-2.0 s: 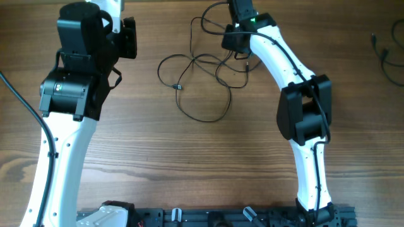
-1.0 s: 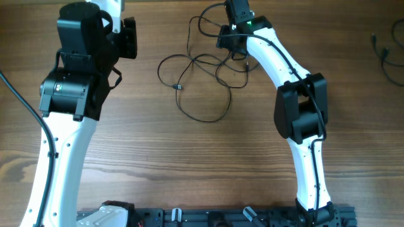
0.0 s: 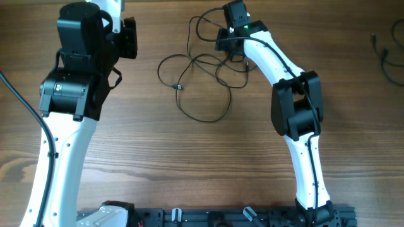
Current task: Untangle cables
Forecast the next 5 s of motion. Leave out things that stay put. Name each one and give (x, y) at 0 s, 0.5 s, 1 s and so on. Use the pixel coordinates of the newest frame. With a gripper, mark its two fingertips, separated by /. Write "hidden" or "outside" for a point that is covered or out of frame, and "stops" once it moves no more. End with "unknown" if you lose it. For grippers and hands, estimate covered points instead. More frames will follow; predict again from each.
thin black cable: (219, 55) (219, 55) (219, 55) (219, 55) (219, 55) (218, 55) (216, 54) (217, 49) (224, 32) (237, 25) (237, 34)
black cable with silver USB plug: (206, 82) (206, 82) (206, 82) (206, 82) (206, 82) (206, 82) (206, 82) (207, 81) (210, 78) (213, 73) (223, 74)
robot's right gripper: (220, 43)/(237, 46) (221, 43)/(235, 46) (220, 42)/(236, 45) (219, 41)/(236, 44) (219, 41)/(236, 44) (222, 45)/(232, 46) (225, 46)/(226, 46) (229, 33)/(230, 33) (242, 6)/(242, 6) outside outside

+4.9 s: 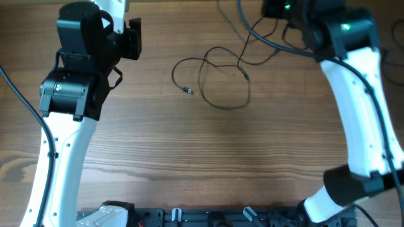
thin black cable: (247, 33) (197, 39) (246, 37) (296, 36) (335, 41) (361, 58) (387, 75) (398, 84) (399, 99) (394, 94) (393, 96)
robot's right gripper: outside (220, 9)/(220, 9) outside outside outside outside outside outside outside outside outside

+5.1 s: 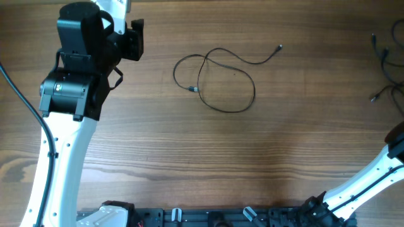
robot's left gripper: (120, 17)/(142, 22) (120, 19)/(143, 23) (118, 18)/(144, 24) (111, 15)/(152, 26) (111, 17)/(152, 28) (145, 27)/(177, 42) (163, 41)/(189, 52) (160, 37)/(187, 48) (153, 35)/(180, 43) (149, 35)/(175, 42) (149, 35)/(175, 42)
robot's right gripper: outside outside outside (371, 2)/outside (302, 21)/(342, 30) (276, 29)/(317, 31) (277, 33)/(317, 36) (251, 58)/(283, 60) (245, 86)/(273, 90) (243, 90)/(271, 94) (233, 92)/(260, 94)

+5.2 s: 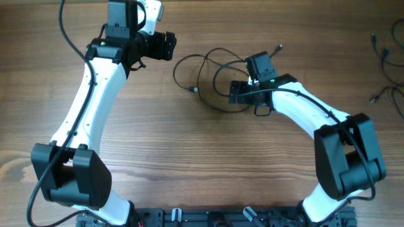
robot's left gripper: (148, 35)/(175, 42) (148, 35)/(176, 42) (144, 34)/(172, 41) (130, 30)/(160, 36) (120, 23)/(153, 29) stops
robot's right gripper: (231, 94)/(258, 96) (214, 97)/(239, 95) (204, 94)/(227, 89) (200, 91)/(222, 85) (201, 100)/(221, 89) (207, 101)/(228, 86) (206, 97)/(228, 83) (202, 83)/(225, 69) (197, 80)/(220, 66) (186, 84)/(209, 70) (187, 84)/(210, 71)

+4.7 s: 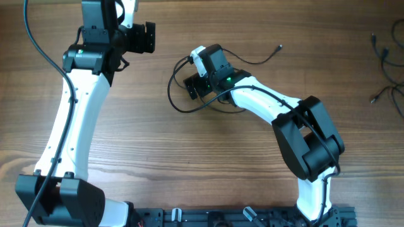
black cable with silver USB plug: (223, 77) (223, 77) (223, 77) (223, 77) (223, 77) (223, 77) (223, 76) (223, 72) (225, 59) (230, 37) (309, 44)
robot's left gripper: (120, 24)/(153, 29) (120, 23)/(153, 29) (120, 23)/(153, 29) (120, 23)/(153, 29) (120, 23)/(153, 29) (116, 19)/(152, 26) stops
robot's right gripper: (187, 84)/(210, 71) (187, 85)/(210, 73) (187, 88)/(210, 76) (188, 90)/(212, 79) (187, 93)/(210, 82) (194, 93)/(206, 88) (196, 93)/(196, 93) (200, 82)/(200, 82) (215, 39)/(216, 39) outside outside

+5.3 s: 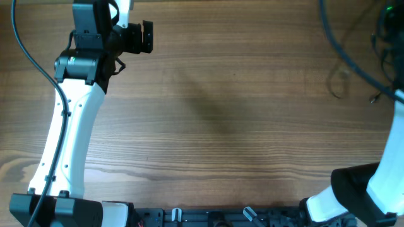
black cable with silver USB plug: (357, 49) (372, 93) (383, 151) (383, 155) stops

